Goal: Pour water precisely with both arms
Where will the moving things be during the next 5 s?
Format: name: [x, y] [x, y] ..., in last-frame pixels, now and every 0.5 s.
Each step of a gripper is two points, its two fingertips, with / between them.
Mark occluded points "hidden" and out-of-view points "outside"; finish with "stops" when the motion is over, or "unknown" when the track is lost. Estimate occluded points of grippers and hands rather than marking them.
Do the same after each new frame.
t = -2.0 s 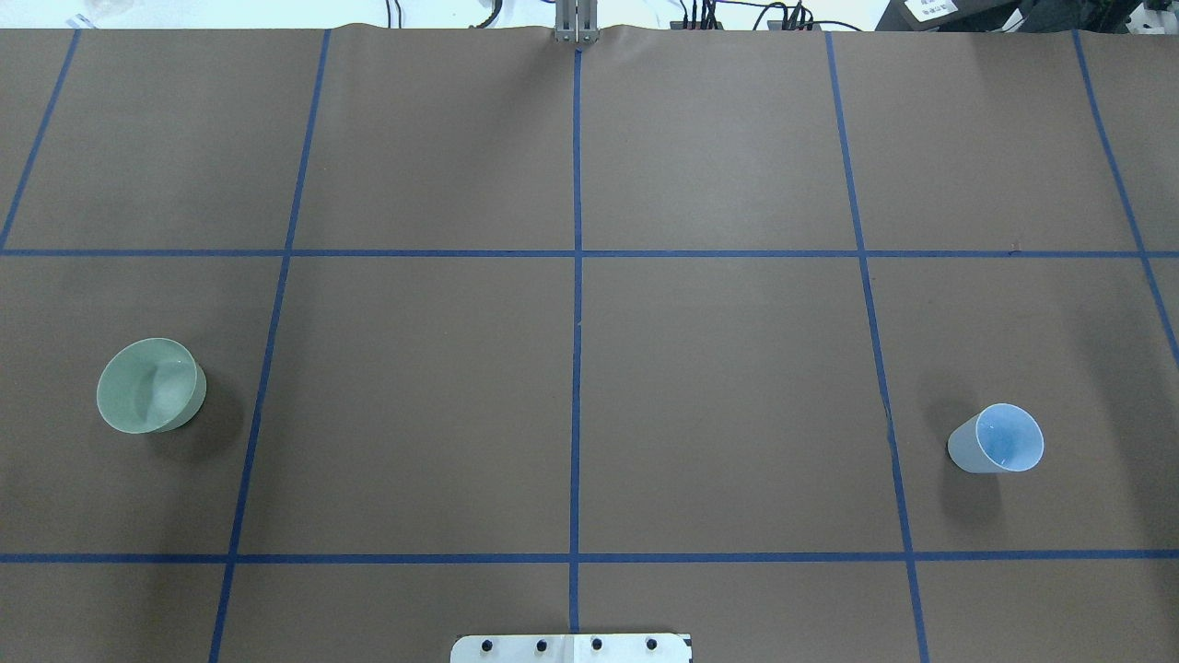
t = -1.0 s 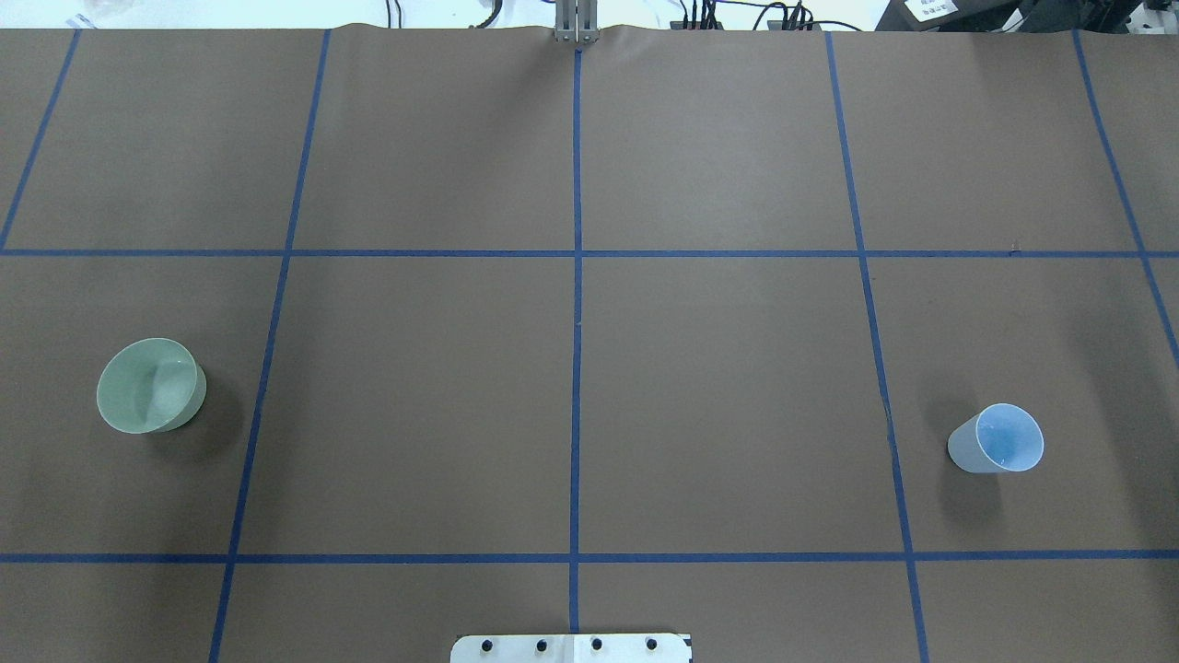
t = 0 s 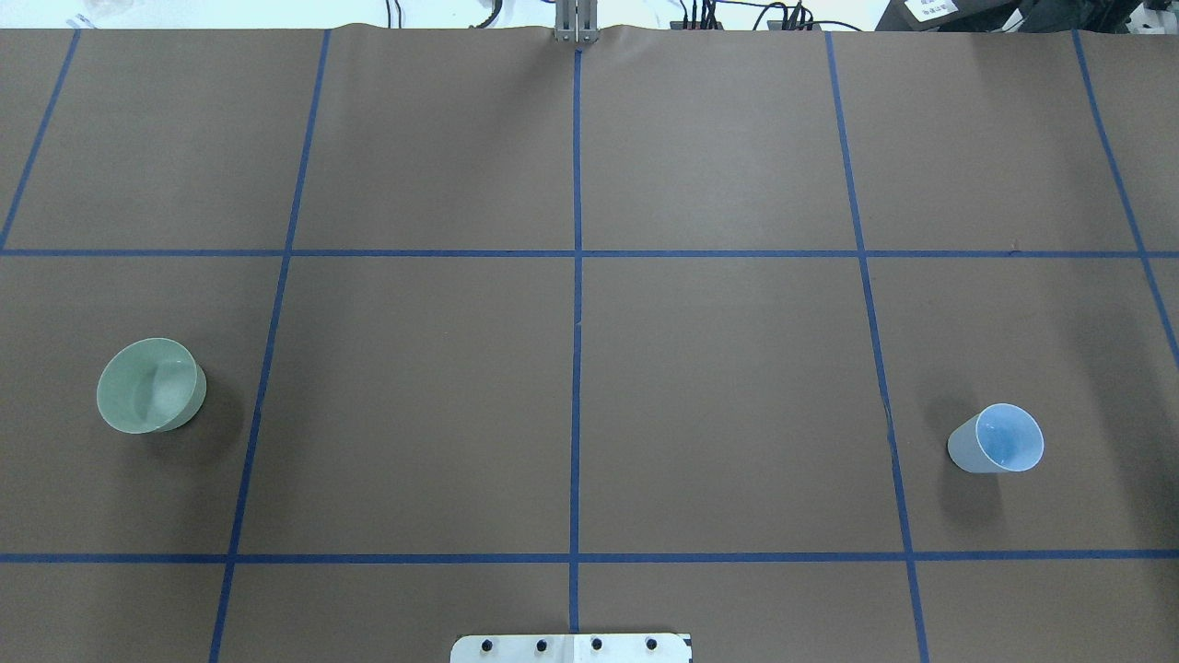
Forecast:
pale green bowl: [151, 385] [151, 385] [151, 385] [151, 385] [151, 385] [165, 386] [223, 369] [331, 336] [481, 326] [538, 327] [571, 328]
robot's left gripper: outside outside outside/[13, 280] [33, 321]/[100, 331] [78, 349]/[140, 362] [118, 366]/[135, 370] [170, 368]/[171, 368] [286, 318]/[288, 319] [445, 317]/[447, 318] [525, 317]/[528, 317] [519, 314]/[545, 316]

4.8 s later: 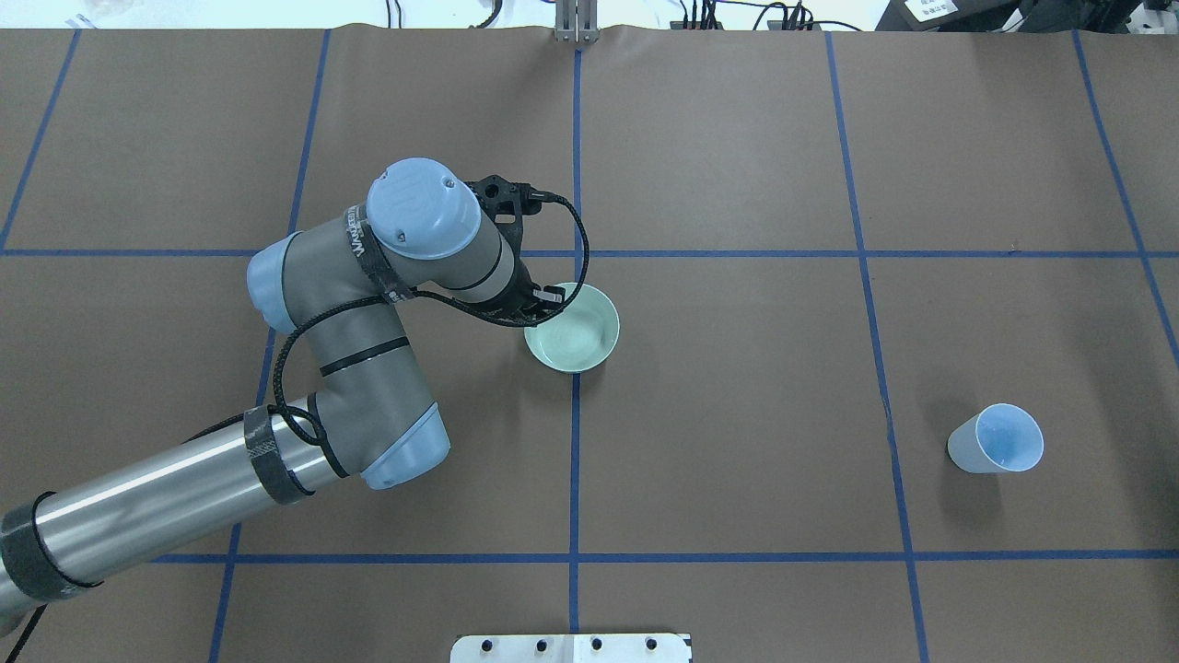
robot's left gripper: [528, 317]/[533, 318] [490, 288]/[547, 293] [355, 260]/[425, 280] [115, 216]/[180, 252] outside outside outside stops
robot's right gripper: outside outside outside [1163, 258]/outside [1045, 301]/[1119, 316] [976, 362]/[1065, 389] [957, 393]/[1046, 428] [964, 416]/[1051, 460] [938, 429]/[1021, 477] stops

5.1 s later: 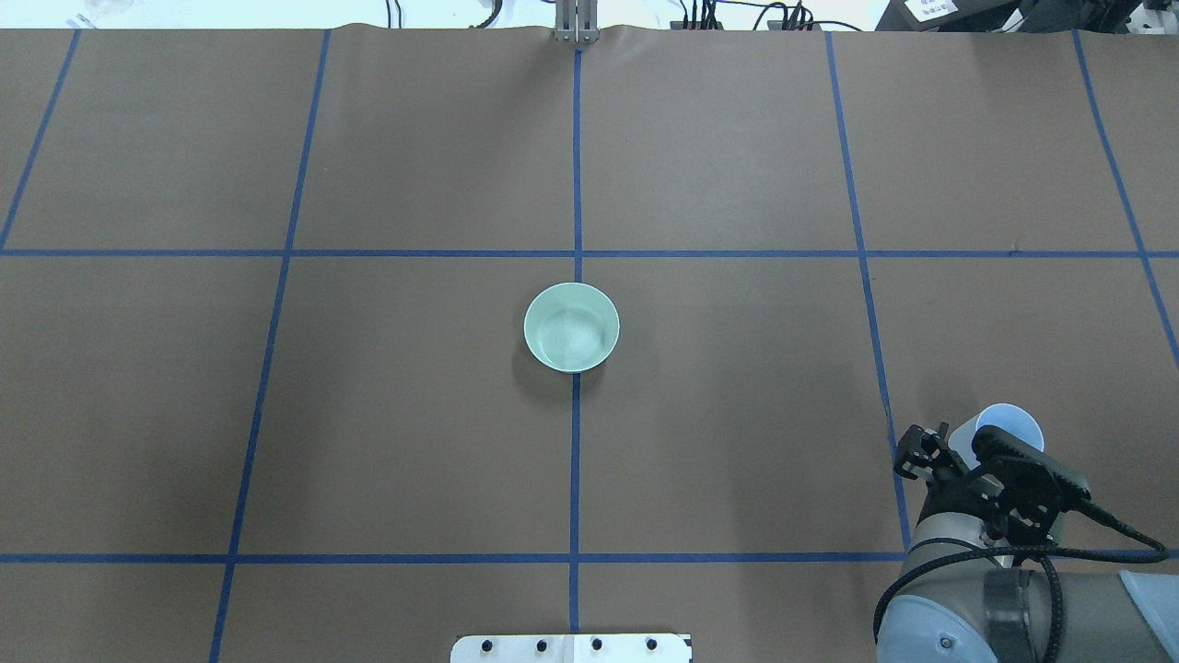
light blue cup: [997, 438] [997, 438] [997, 438] [997, 438] [997, 438] [993, 435] [994, 430] [998, 427] [1000, 425] [1005, 424] [1019, 409]
robot's right gripper: [944, 433]/[1025, 480] [948, 442]/[1025, 490] [950, 445]/[1025, 494] [956, 440]/[1030, 488] [965, 426]/[1038, 474] [950, 419]/[1020, 467] [951, 415]/[1019, 463] [965, 404]/[1031, 453] [974, 401]/[1040, 450] [983, 401]/[1041, 446] [1000, 393]/[1051, 433]

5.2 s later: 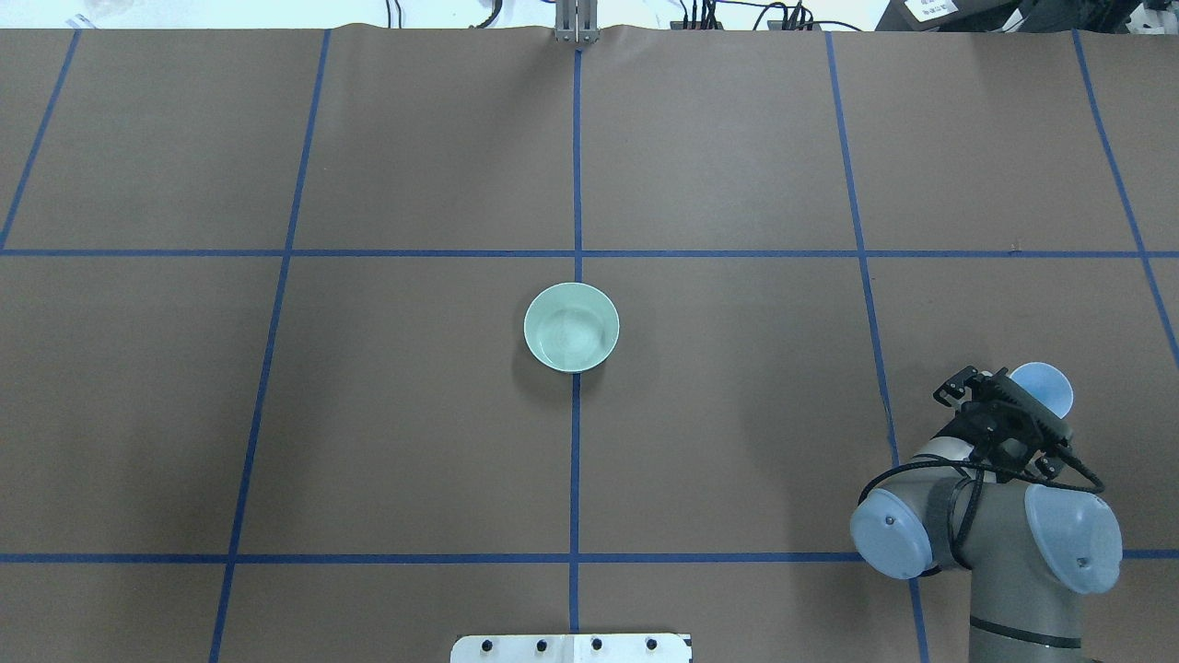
light blue cup: [1026, 400] [1030, 334] [986, 283] [918, 255] [833, 252] [740, 281] [679, 309] [636, 325] [631, 329] [628, 340] [625, 343]
robot's right gripper: [1006, 376]/[1057, 416] [1009, 313]/[1069, 349] [955, 268]/[1023, 289] [883, 251]/[954, 241] [806, 257]/[870, 234] [710, 303]/[759, 266] [643, 337]/[682, 291] [621, 345]/[657, 298] [616, 344]/[652, 298] [607, 359]/[643, 313] [607, 364]/[643, 319]

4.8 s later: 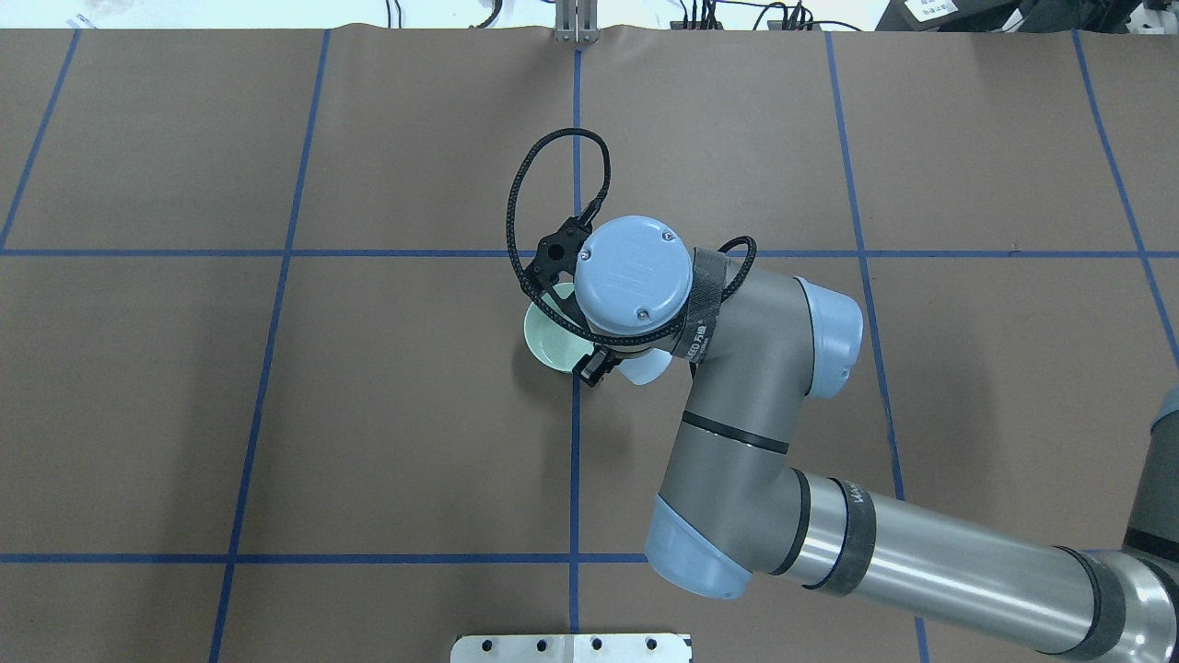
light blue cup: [628, 343] [619, 342] [604, 340] [598, 335] [613, 321] [651, 285] [723, 222] [840, 199] [957, 221] [1035, 241] [1049, 245]
robot's right gripper: [607, 364]/[644, 319] [601, 361]/[638, 316] [589, 359]/[626, 314] [585, 355]/[622, 310] [587, 342]/[624, 297] [619, 312]/[660, 270] [691, 234]/[739, 198] [794, 204]/[848, 181] [930, 234]/[981, 215] [995, 248]/[1043, 230] [1012, 251]/[1059, 233]

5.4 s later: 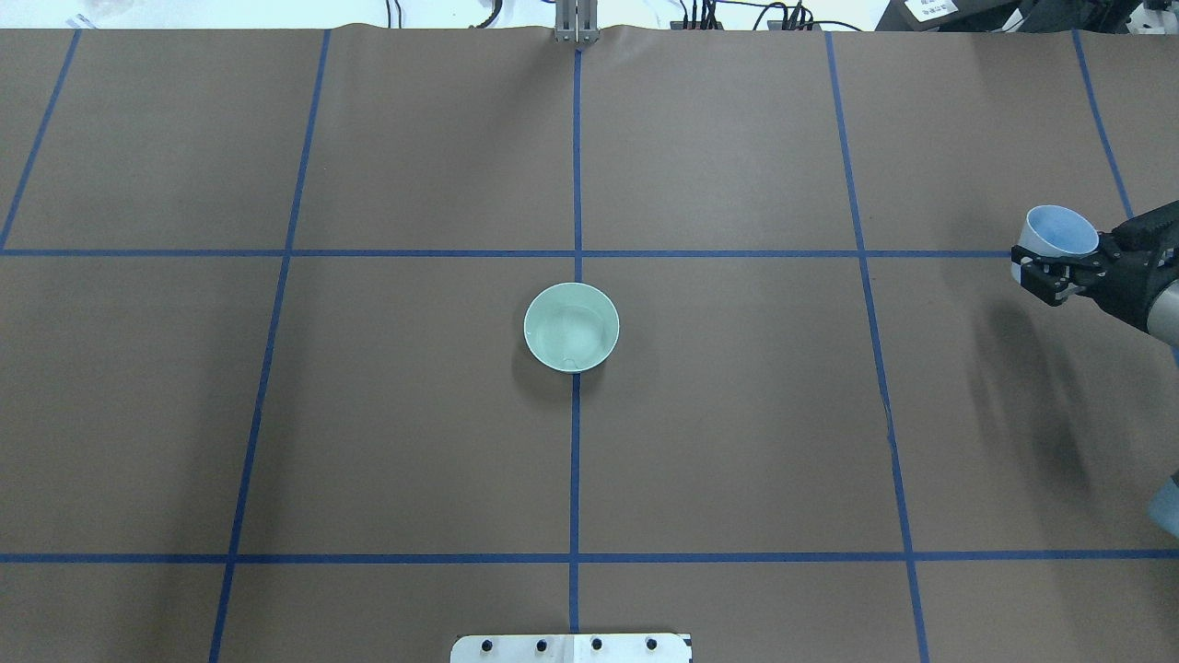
light blue cup: [1054, 245] [1042, 253] [1028, 264] [1021, 271] stops
robot's left gripper: outside outside outside outside outside outside outside outside [46, 190]/[119, 192] [249, 202]/[322, 197] [386, 226]/[458, 222]
robot's right gripper: [1015, 252]/[1062, 233] [1004, 260]/[1050, 241] [998, 269]/[1051, 247] [994, 271]/[1055, 246] [1000, 249]/[1063, 223] [1037, 210]/[1101, 187] [1085, 206]/[1145, 190] outside outside outside outside

